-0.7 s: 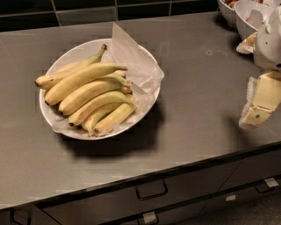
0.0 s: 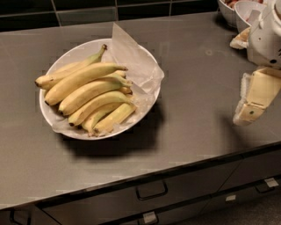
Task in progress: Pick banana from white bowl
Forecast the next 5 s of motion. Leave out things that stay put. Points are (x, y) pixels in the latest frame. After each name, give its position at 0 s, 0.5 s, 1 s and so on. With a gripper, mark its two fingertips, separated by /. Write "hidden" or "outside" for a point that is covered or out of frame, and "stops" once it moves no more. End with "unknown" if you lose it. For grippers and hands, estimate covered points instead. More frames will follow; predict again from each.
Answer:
robot gripper: (239, 123)/(232, 45) (221, 112)/(209, 32) (203, 101)/(187, 20) (182, 94)/(162, 12) (160, 93)/(137, 16) (143, 92)/(118, 21) (134, 91)/(110, 26) (125, 91)/(101, 30) (113, 88)/(95, 45) (104, 85)/(93, 58) (104, 84)/(94, 61)

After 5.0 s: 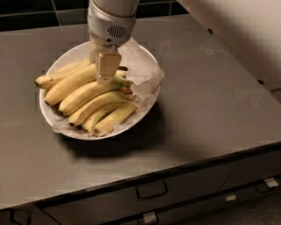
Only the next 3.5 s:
yellow banana: (81, 78) (81, 78) (81, 78) (81, 78) (81, 77) (81, 73) (96, 71) (109, 71)
robot gripper: (104, 84)/(94, 61) (104, 85)/(95, 62) (105, 86)/(96, 63) (104, 82)/(97, 64) (103, 80)/(97, 64) (103, 74)/(96, 56) (118, 72)/(110, 51) (131, 73)/(122, 49)

